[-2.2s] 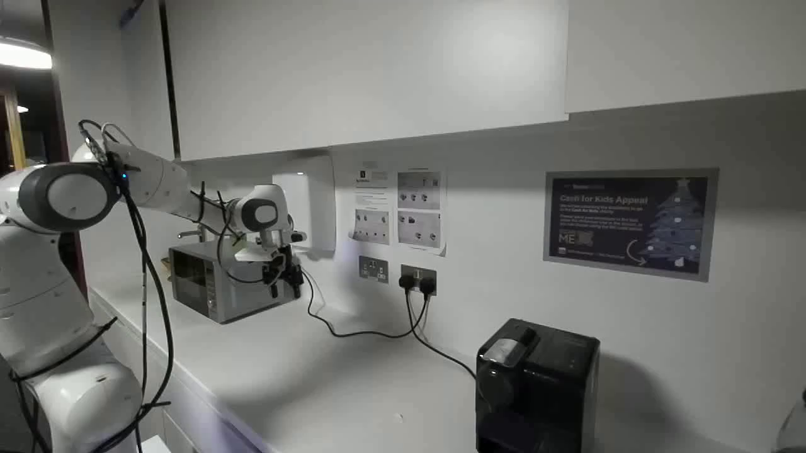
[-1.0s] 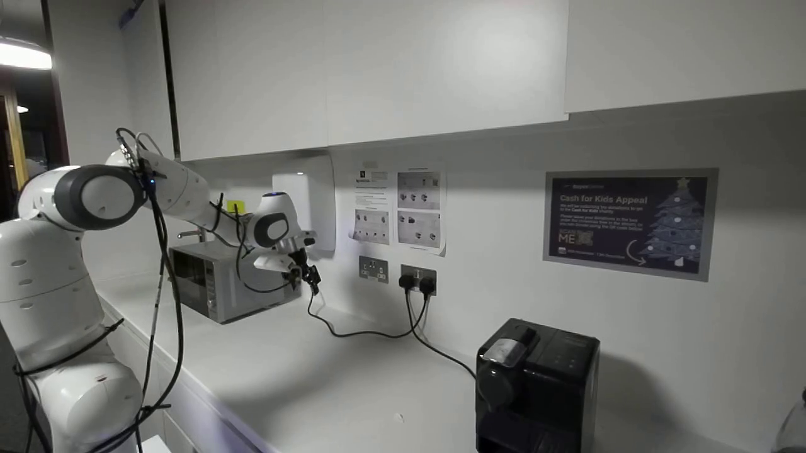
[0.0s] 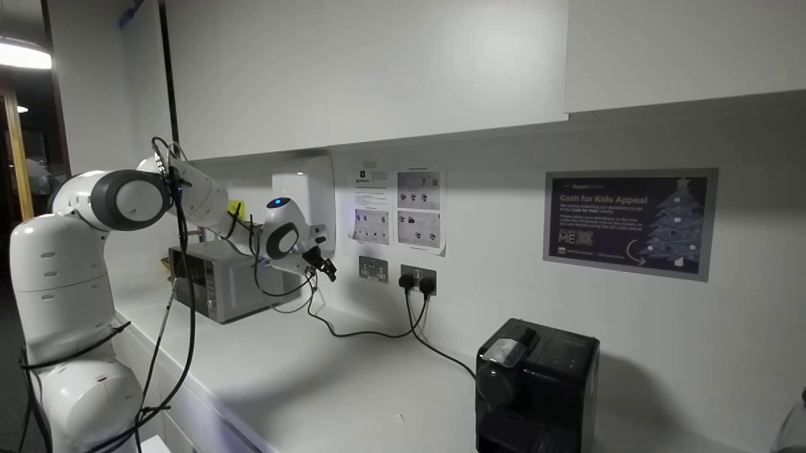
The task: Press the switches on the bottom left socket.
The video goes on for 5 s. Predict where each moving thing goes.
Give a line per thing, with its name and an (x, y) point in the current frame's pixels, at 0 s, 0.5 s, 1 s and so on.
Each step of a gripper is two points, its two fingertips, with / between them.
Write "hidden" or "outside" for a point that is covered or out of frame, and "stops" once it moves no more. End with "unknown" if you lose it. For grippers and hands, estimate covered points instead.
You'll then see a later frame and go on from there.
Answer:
gripper: (334, 280)/(316, 275) (342, 269)/(324, 264) (350, 264)/(336, 260) (351, 264)/(347, 263) (355, 266)/(355, 266) (360, 266)/(360, 266) stops

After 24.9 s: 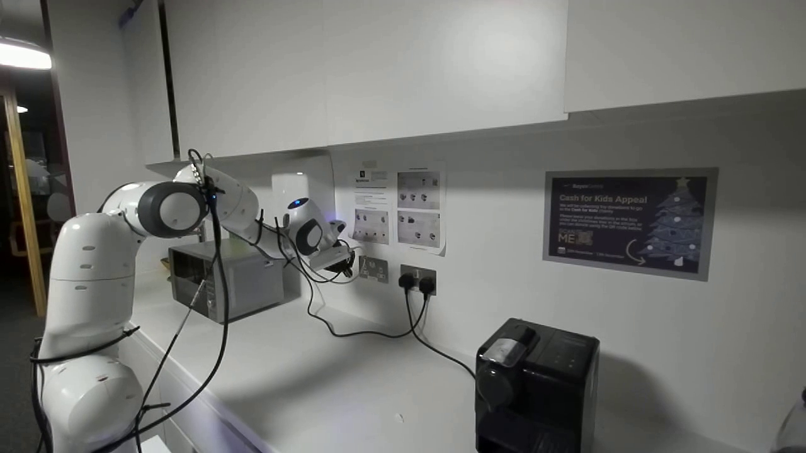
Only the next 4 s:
gripper: (351, 275)/(351, 275) (333, 281)/(333, 281) (322, 286)/(322, 286) (310, 293)/(310, 293) (294, 292)/(294, 292) (286, 279)/(286, 279) (278, 278)/(278, 278) (280, 274)/(280, 274) (287, 268)/(286, 268)

